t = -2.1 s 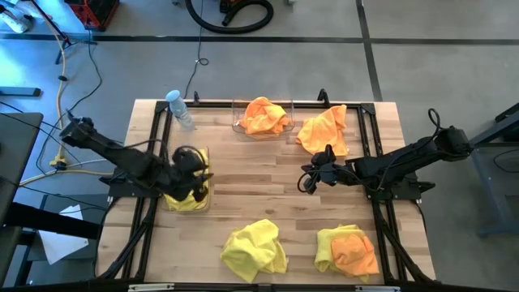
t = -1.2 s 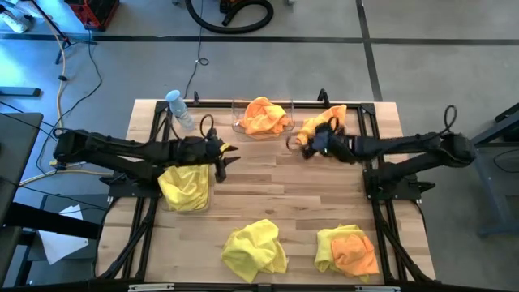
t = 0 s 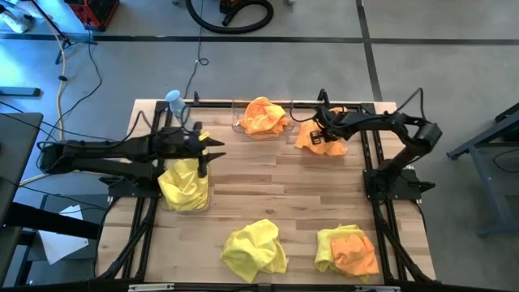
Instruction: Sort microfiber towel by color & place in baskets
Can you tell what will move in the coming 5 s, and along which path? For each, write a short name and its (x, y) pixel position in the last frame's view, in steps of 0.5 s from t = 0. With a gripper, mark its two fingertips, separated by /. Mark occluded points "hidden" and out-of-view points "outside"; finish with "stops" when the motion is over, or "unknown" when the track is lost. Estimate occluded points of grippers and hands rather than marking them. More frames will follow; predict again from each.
orange microfiber towel: (322, 133) (305, 108) (282, 95) (256, 107) (255, 115) stops
robot's left gripper: (225, 145)/(226, 153) (216, 147)/(217, 155) (216, 147)/(217, 155) (215, 150)/(216, 157) stops
robot's right gripper: (328, 137)/(329, 137) (326, 114)/(326, 114) (283, 91)/(283, 91) (252, 113)/(252, 113) (250, 124)/(250, 124) (248, 124)/(250, 122) (243, 106)/(247, 103) (245, 120)/(249, 117) (246, 114)/(250, 110) (254, 142)/(258, 136) (267, 174)/(271, 167)

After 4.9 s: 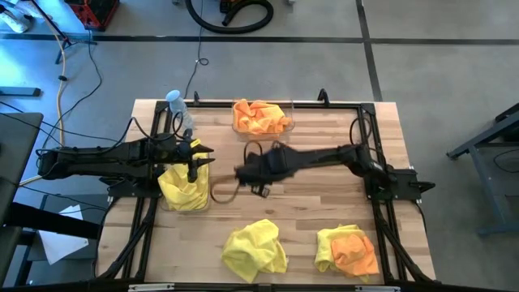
yellow microfiber towel: (252, 248) (252, 248) (252, 248) (252, 248) (252, 248) (252, 248) (252, 248) (252, 248) (252, 244) (230, 221) (199, 188)
robot's left gripper: (214, 152)/(215, 159) (213, 152)/(215, 159) (214, 151)/(215, 159) (218, 156)/(219, 163) (235, 181)/(234, 189) (246, 214)/(244, 223) (251, 241)/(248, 250) (249, 247)/(248, 248) (247, 243)/(247, 243) (222, 211)/(222, 211) (187, 166)/(187, 166)
robot's right gripper: (266, 170)/(269, 164) (286, 201)/(290, 196) (298, 198)/(303, 193) (287, 203)/(290, 198) (290, 193)/(293, 187) (292, 192)/(295, 186) (292, 199)/(295, 194) (292, 199)/(295, 194) (293, 199)/(296, 193) (294, 202)/(296, 196) (294, 204)/(297, 198)

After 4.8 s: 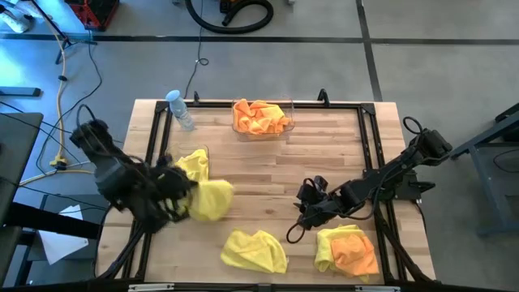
yellow microfiber towel: (208, 200) (187, 171) (177, 159) (169, 152) (174, 156) (179, 160) (186, 160) (186, 165) stops
robot's left gripper: (199, 183)/(199, 183) (173, 151)/(173, 151) (156, 137)/(156, 137) (152, 132)/(152, 132) (180, 160)/(180, 160) (198, 147)/(198, 147) (184, 145)/(184, 145) (192, 163)/(192, 163) (191, 168)/(191, 168) (191, 168)/(191, 168) (188, 164)/(192, 169)

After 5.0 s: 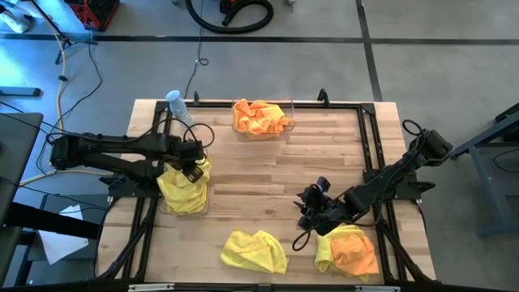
orange microfiber towel: (354, 255) (354, 255) (354, 255) (354, 255) (354, 255) (354, 255) (353, 253) (334, 235) (310, 212) (288, 168) (274, 105)
robot's left gripper: (188, 164)/(192, 169) (182, 158)/(187, 162) (211, 191)/(213, 198) (231, 198)/(233, 205) (230, 203)/(231, 211) (230, 204)/(230, 211) (230, 203)/(230, 211) (230, 203)/(230, 211) (232, 194)/(233, 201) (233, 185)/(234, 192) (232, 183)/(233, 190)
robot's right gripper: (294, 202)/(297, 196) (295, 202)/(297, 195) (295, 203)/(298, 197) (306, 207)/(309, 201) (350, 232)/(356, 228) (354, 253)/(360, 250) (347, 253)/(353, 249) (348, 244)/(349, 243) (333, 217)/(333, 217) (302, 159)/(302, 159) (277, 78)/(277, 78)

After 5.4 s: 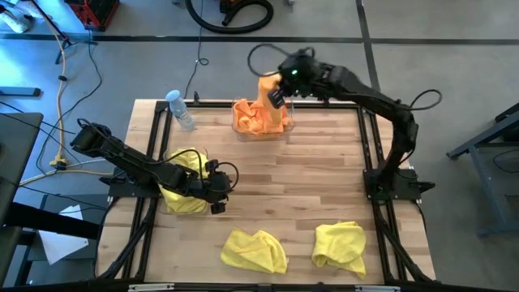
orange microfiber towel: (272, 102) (275, 116) (274, 119) (275, 117) (274, 114) stops
yellow microfiber towel: (255, 252) (255, 252) (255, 252) (255, 252) (255, 252) (255, 252) (255, 252) (255, 252) (251, 242) (220, 205) (188, 187)
robot's left gripper: (232, 183)/(233, 190) (232, 182)/(233, 189) (232, 179)/(234, 186) (232, 180)/(233, 187) (232, 180)/(234, 187) (237, 186)/(238, 193) (252, 211)/(252, 219) (244, 239)/(242, 247) (234, 239)/(234, 240) (213, 200)/(213, 200) (179, 181)/(179, 181)
robot's right gripper: (278, 83)/(278, 83) (271, 112)/(271, 112) (267, 126)/(271, 123) (265, 120)/(271, 115) (285, 115)/(290, 109) (308, 167)/(311, 164) (310, 185)/(312, 183) (309, 196)/(311, 194) stops

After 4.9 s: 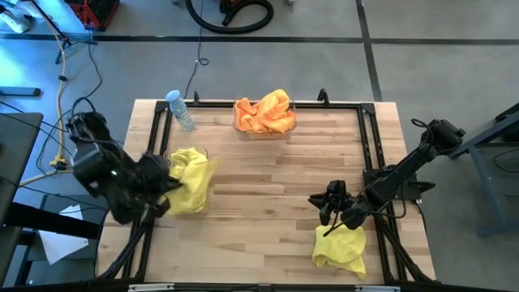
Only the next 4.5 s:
robot's left gripper: (182, 183)/(182, 183) (173, 184)/(173, 184) (174, 179)/(174, 179) (191, 167)/(191, 167) (188, 174)/(192, 176) (184, 167)/(190, 169) (197, 169)/(201, 173) (193, 175)/(198, 178) (188, 176)/(193, 179) (189, 172)/(194, 175)

